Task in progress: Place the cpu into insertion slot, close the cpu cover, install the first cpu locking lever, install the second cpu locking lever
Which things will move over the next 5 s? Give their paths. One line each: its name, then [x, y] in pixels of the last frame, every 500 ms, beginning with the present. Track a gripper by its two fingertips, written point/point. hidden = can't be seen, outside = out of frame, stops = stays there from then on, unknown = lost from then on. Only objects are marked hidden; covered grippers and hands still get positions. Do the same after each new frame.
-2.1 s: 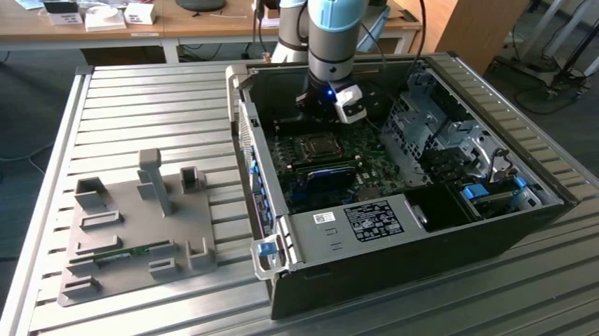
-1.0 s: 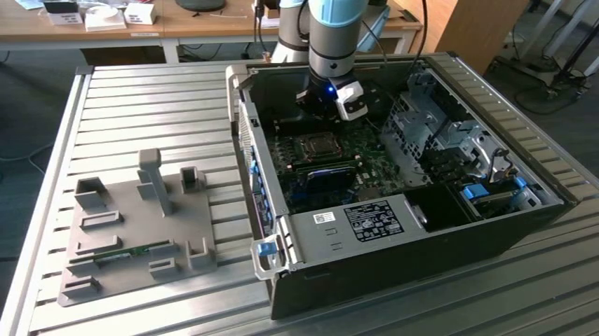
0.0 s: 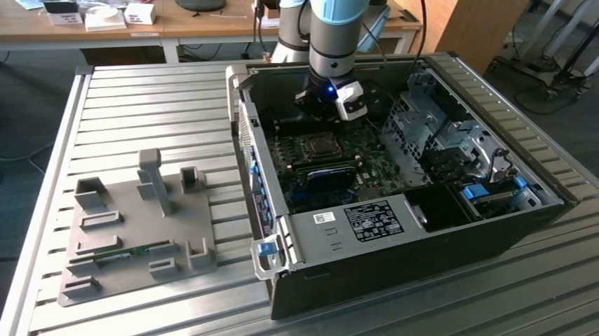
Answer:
gripper: [325, 124]/[325, 124] [322, 127]/[321, 127] [320, 133]/[319, 132] stops

